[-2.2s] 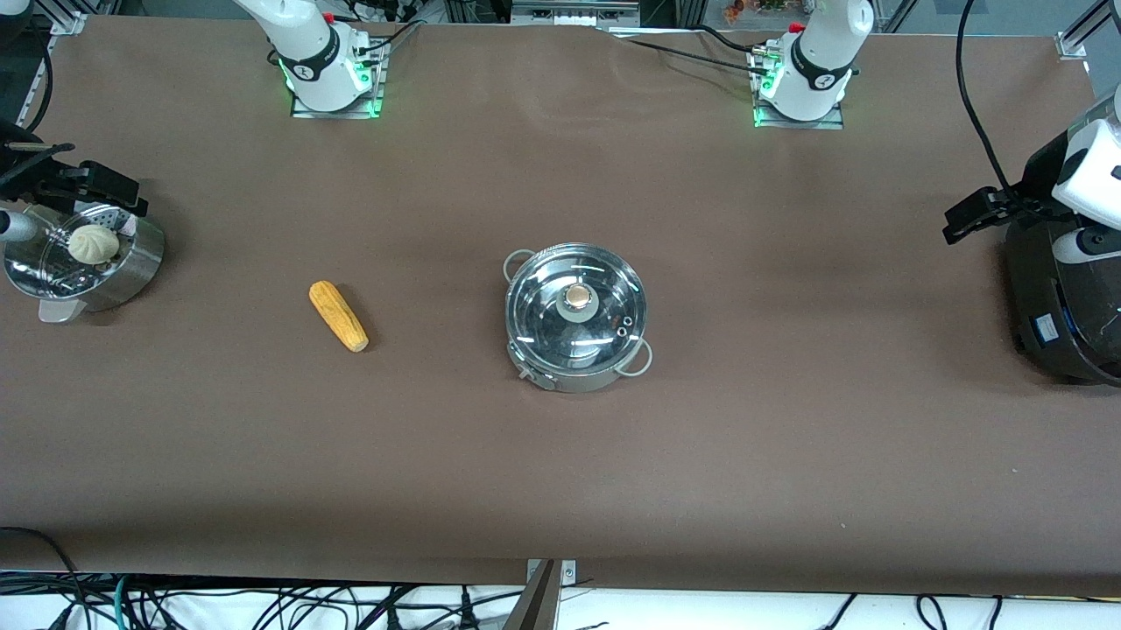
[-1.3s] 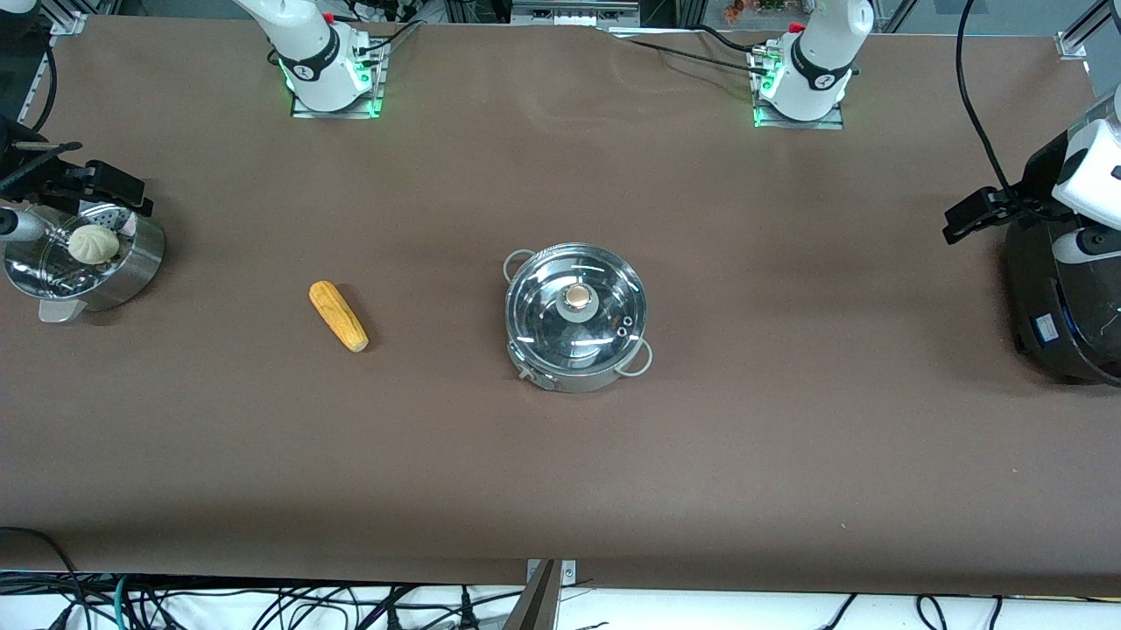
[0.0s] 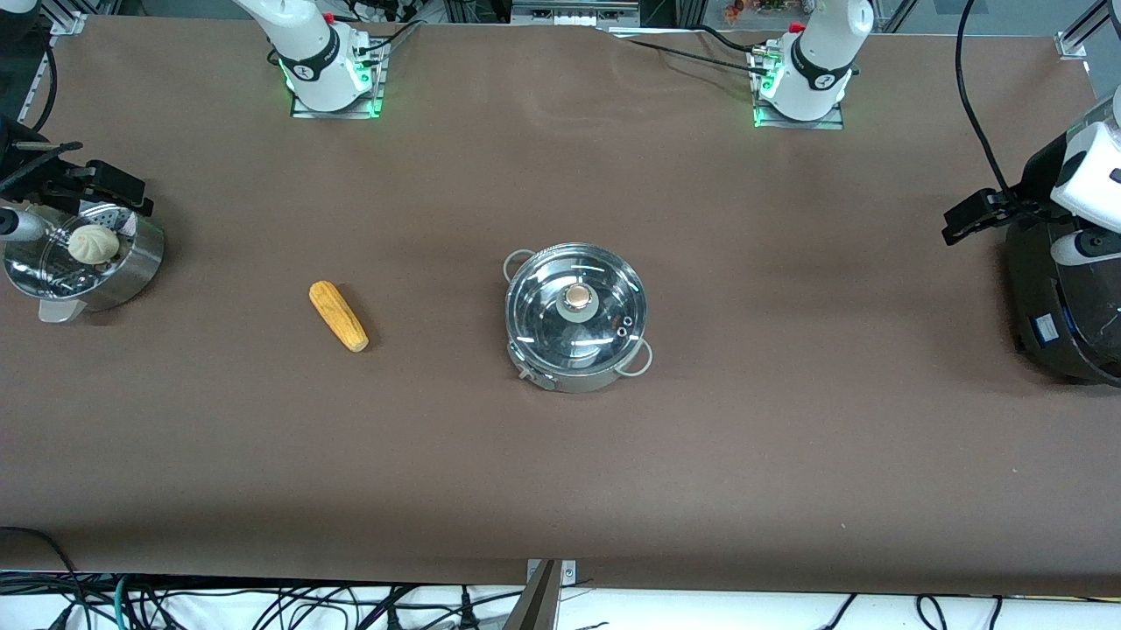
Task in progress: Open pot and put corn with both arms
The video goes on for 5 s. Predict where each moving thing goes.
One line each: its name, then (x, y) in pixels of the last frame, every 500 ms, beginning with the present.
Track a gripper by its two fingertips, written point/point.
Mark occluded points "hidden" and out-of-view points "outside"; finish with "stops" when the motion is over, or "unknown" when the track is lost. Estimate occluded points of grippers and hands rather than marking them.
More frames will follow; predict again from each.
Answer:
yellow corn cob: (338, 315) (338, 315) (338, 315) (338, 315) (338, 315) (338, 315) (338, 315) (340, 314) (337, 321) (309, 333) (296, 324)
robot's left gripper: (948, 237)/(1017, 224) (939, 236)/(1005, 225) (931, 238)/(994, 228) (918, 252)/(980, 242) (786, 243)/(844, 241) (629, 268)/(684, 254) (557, 282)/(609, 267) (543, 302)/(594, 289) (547, 305)/(598, 294) (557, 303)/(595, 296) (562, 301)/(590, 295)
robot's right gripper: (81, 209)/(147, 210) (83, 205)/(149, 207) (84, 204)/(150, 205) (128, 206)/(194, 203) (213, 276)/(268, 260) (294, 303)/(336, 277) (316, 316)/(352, 286) (319, 324)/(351, 294) (323, 325)/(340, 310) (292, 332)/(307, 318) (268, 325)/(285, 312)

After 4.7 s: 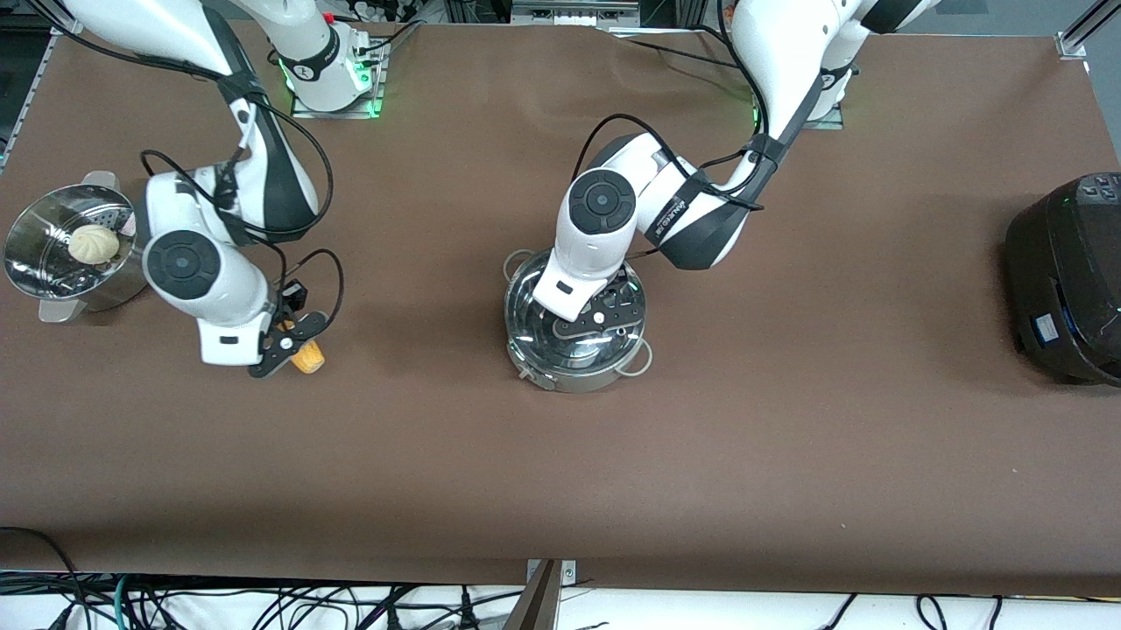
yellow corn cob: (294, 338) (296, 316) (359, 307) (503, 318) (555, 311) (568, 317) stops
glass pot lid with knob: (576, 306) (602, 295) (668, 288) (789, 285) (819, 300) (809, 319) stops
robot's left gripper: (562, 302)/(589, 296) (567, 295)/(594, 290) (649, 274)/(682, 270) (791, 273)/(825, 274) (820, 288)/(848, 291) (805, 311)/(829, 312) (818, 319)/(860, 321) (893, 273)/(953, 274) (967, 215)/(1044, 216) (960, 225)/(1035, 226) (954, 224)/(1030, 226)
robot's right gripper: (272, 332)/(287, 320) (258, 311)/(276, 299) (339, 293)/(359, 288) (500, 311)/(519, 310) (551, 302)/(567, 303) (564, 310)/(579, 310) (551, 313)/(594, 315) (503, 325)/(553, 333) (390, 321)/(449, 325) (209, 309)/(278, 305) (95, 235)/(160, 237)

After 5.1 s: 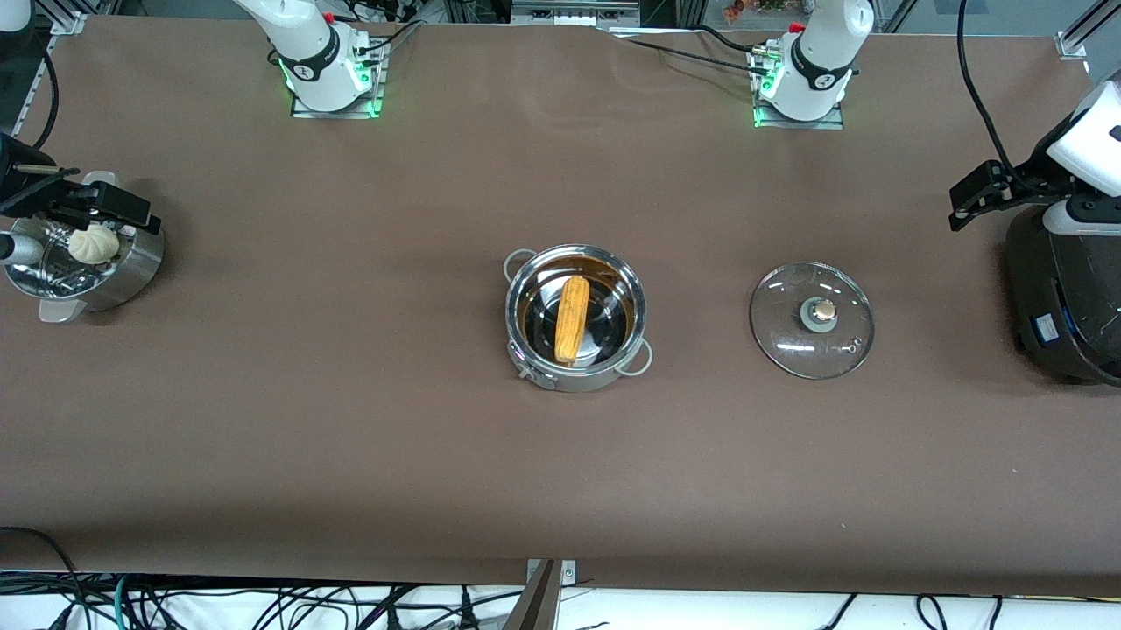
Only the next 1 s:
robot's left gripper: (955, 224)/(1031, 226) (991, 217)/(1071, 217) (977, 219)/(1055, 220)
robot's right gripper: (91, 224)/(155, 228) (126, 212)/(192, 217) (113, 220)/(177, 227)

